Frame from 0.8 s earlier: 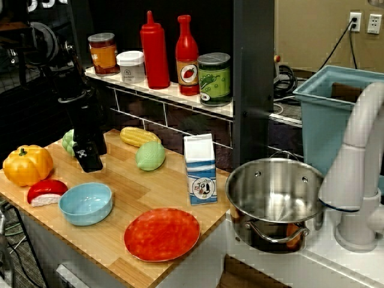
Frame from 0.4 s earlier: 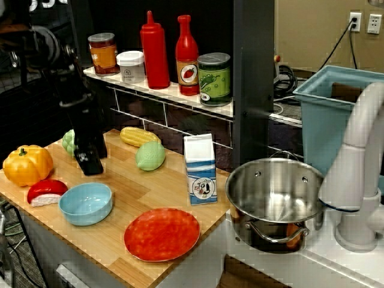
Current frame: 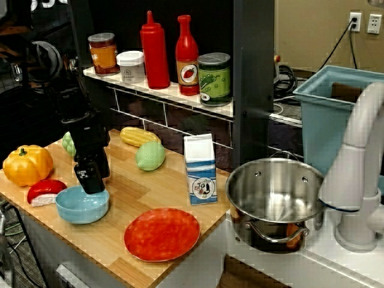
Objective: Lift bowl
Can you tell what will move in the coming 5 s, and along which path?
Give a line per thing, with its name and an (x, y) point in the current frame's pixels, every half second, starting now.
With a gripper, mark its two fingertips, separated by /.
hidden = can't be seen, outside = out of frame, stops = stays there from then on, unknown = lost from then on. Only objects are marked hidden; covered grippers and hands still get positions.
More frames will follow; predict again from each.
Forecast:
light blue bowl: (83, 204) (78, 199) (73, 199) (81, 204) (77, 204) (77, 185) (73, 163) (70, 139) (71, 129) (72, 123) (73, 116)
black robot gripper: (95, 192)/(104, 176) (94, 202)/(100, 188) (91, 203)/(98, 192) (89, 196)/(94, 191) (85, 195)/(90, 191) (85, 172)/(90, 167) (81, 149)/(87, 145) (79, 125)/(85, 121) (80, 115)/(86, 111) (81, 109)/(87, 105) (82, 103)/(88, 98)

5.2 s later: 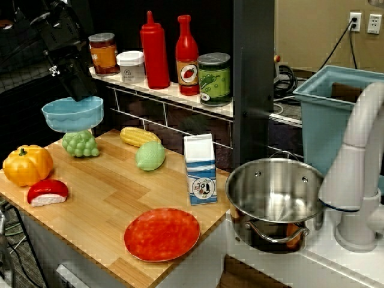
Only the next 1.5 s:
light blue bowl: (73, 114) (73, 110) (72, 106) (71, 103)
black robot gripper: (83, 100)/(89, 96) (81, 96)/(88, 92) (81, 92)/(88, 88) (80, 89)/(87, 85)

